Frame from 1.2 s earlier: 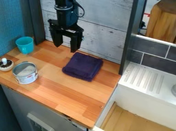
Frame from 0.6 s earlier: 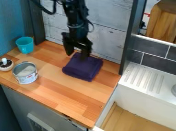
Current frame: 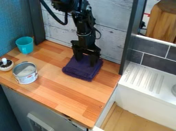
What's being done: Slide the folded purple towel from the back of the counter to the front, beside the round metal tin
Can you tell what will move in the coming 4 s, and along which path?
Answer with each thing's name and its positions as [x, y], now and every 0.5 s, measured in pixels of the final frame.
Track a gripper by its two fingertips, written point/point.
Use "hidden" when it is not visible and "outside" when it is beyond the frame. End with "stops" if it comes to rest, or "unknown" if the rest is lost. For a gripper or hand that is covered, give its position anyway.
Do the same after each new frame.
folded purple towel: [83, 66] [82, 67] [73, 78] [60, 90] [58, 89] [58, 86] stops
black robot gripper: [78, 60]/[93, 66] [72, 67]/[87, 73] [62, 77]/[77, 84] [49, 89]/[64, 96] [36, 72]/[52, 78] [22, 53]/[39, 57] [10, 47]/[27, 53] [5, 45]/[22, 51] [5, 45]/[22, 51]

